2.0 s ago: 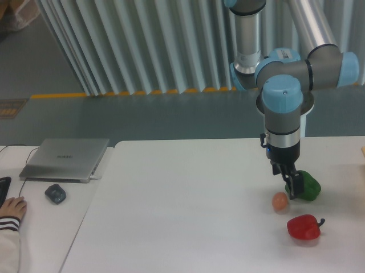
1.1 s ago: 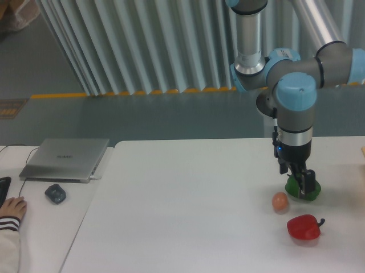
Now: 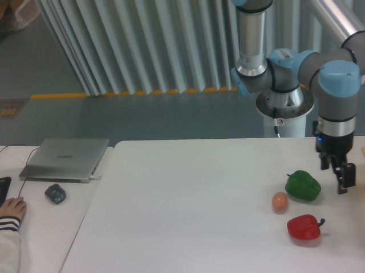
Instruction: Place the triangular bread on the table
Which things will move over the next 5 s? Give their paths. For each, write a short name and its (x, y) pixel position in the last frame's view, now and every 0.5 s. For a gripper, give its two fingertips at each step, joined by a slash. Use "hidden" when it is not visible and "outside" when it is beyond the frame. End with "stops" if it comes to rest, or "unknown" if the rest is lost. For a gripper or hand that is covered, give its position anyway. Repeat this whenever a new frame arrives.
gripper: (342, 192)/(326, 170) outside/(358, 157) outside outside outside outside outside outside outside outside outside

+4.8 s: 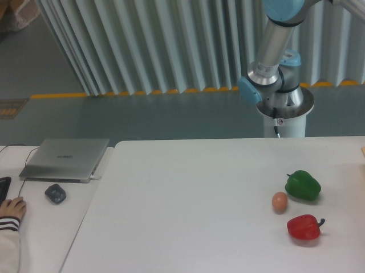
triangular bread: hidden hidden hidden hidden hidden (335, 183) (347, 197) (355, 203) (347, 208) (333, 214) (330, 215)
gripper: outside outside outside outside outside/(364, 154) (335, 178)/(331, 174) (349, 193)/(344, 189) outside (355, 200)/(350, 195) outside/(344, 184) outside/(345, 183)

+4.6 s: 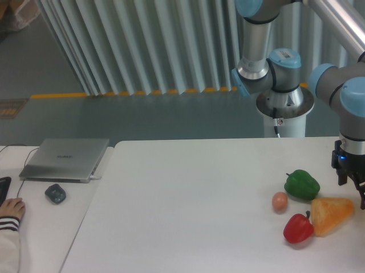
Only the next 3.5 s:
gripper: outside/(345, 184) outside/(345, 183) outside/(344, 183) outside/(345, 182) outside/(364, 177) outside outside outside

